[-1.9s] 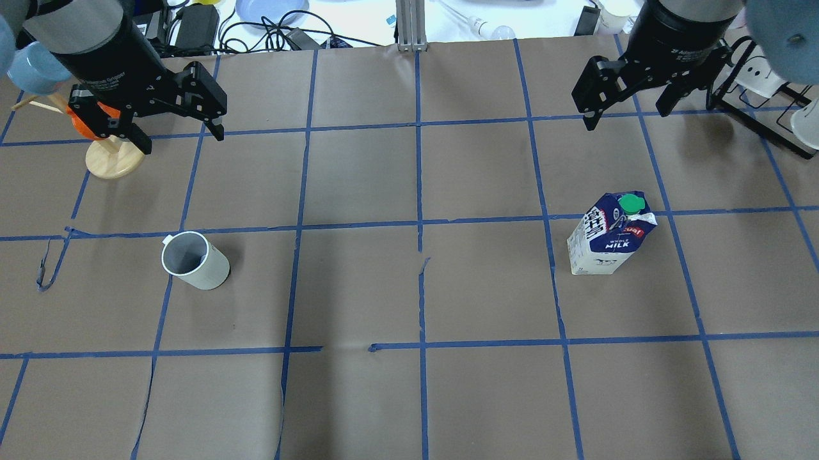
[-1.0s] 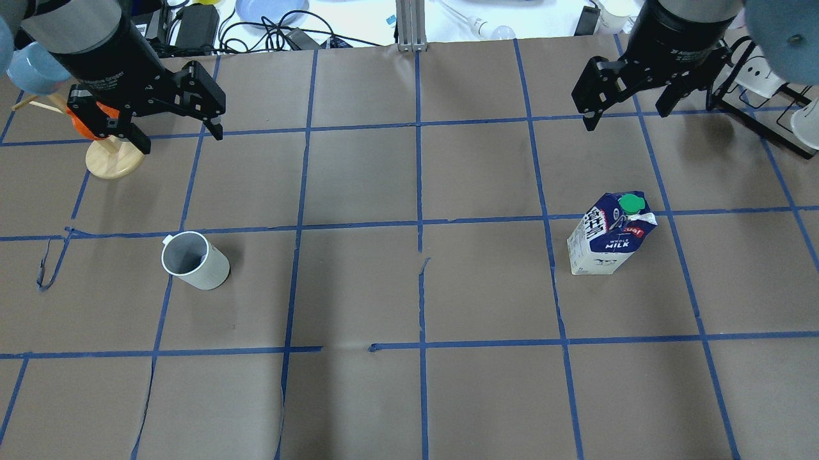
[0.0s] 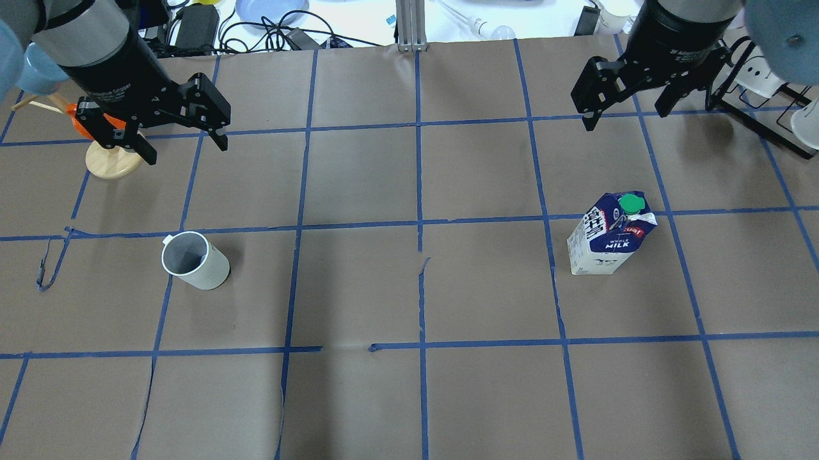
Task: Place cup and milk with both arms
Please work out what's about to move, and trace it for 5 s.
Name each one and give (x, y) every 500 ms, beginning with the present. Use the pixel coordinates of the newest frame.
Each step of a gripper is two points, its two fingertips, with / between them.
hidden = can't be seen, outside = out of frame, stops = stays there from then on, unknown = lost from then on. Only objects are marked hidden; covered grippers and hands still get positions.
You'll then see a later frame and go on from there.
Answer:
white mug: (195, 259) (195, 259) (195, 259) (195, 259) (195, 259) (195, 259) (195, 254) (203, 220) (255, 160) (318, 157) (373, 162)
robot's left gripper: (158, 159)/(222, 145) (154, 158)/(219, 145) (118, 182)/(182, 167) (103, 234)/(158, 217) (127, 267)/(178, 250) (141, 272)/(188, 255) (167, 268)/(180, 262) (175, 230)/(178, 229) (230, 170)/(232, 168) (299, 161)/(301, 159) (355, 172)/(357, 170)

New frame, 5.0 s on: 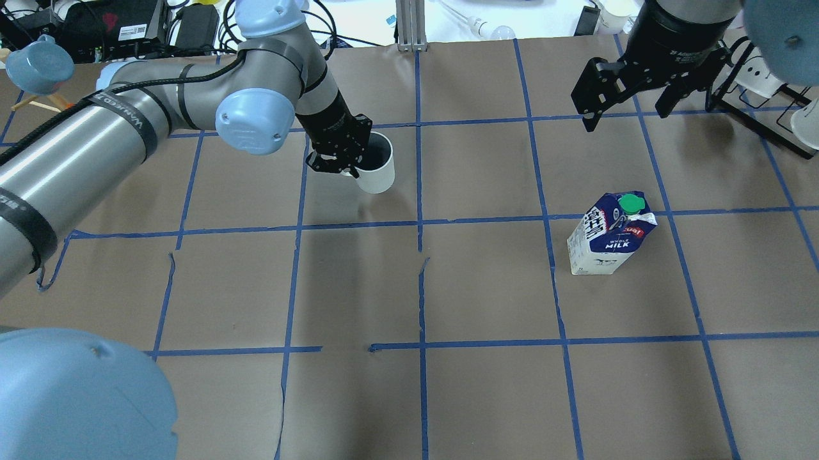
white mug: (372, 162) (405, 170) (413, 179) stops
blue and white milk carton: (609, 234) (609, 234) (609, 234) (609, 234) (609, 234) (609, 234) (609, 234) (603, 229) (586, 215) (569, 201) (546, 185)
robot's left gripper: (355, 172)/(357, 170) (389, 180)/(391, 179) (399, 189)/(401, 187) (392, 190)/(409, 173) (321, 141)/(353, 121) (206, 91)/(262, 70) (131, 83)/(193, 67) (114, 95)/(178, 80) (109, 100)/(174, 84) (99, 99)/(166, 88) (97, 102)/(164, 91)
robot's right gripper: (590, 123)/(658, 111) (590, 123)/(658, 111) (591, 123)/(658, 111) (591, 123)/(658, 111) (588, 127)/(655, 114) (588, 157)/(648, 147) (598, 212)/(653, 203) (606, 223)/(641, 218) (612, 207)/(635, 203) (589, 178)/(610, 175) (542, 182)/(563, 180)

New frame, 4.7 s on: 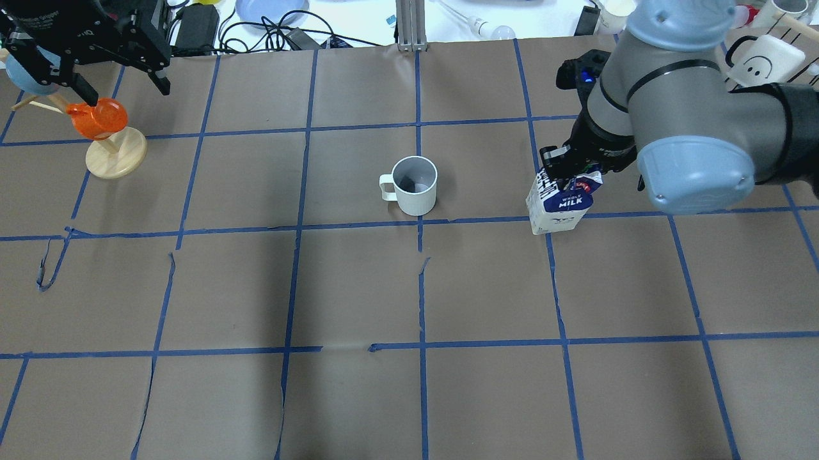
blue and white milk carton: (562, 195) (533, 176) (502, 164) (473, 168) (475, 178) stops
robot's left gripper: (97, 101)/(164, 90) (92, 101)/(160, 95) (94, 110)/(162, 107) (100, 116)/(167, 113) (102, 116)/(168, 113) (98, 112)/(165, 109) (102, 110)/(172, 107) (131, 120)/(200, 117) (138, 129)/(206, 125) stops
robot's right gripper: (565, 180)/(585, 177) (532, 166)/(552, 164) (482, 143)/(501, 143) (466, 151)/(487, 151) (460, 149)/(500, 149) (489, 117)/(551, 115) (556, 126)/(631, 122) (560, 145)/(635, 136) stops

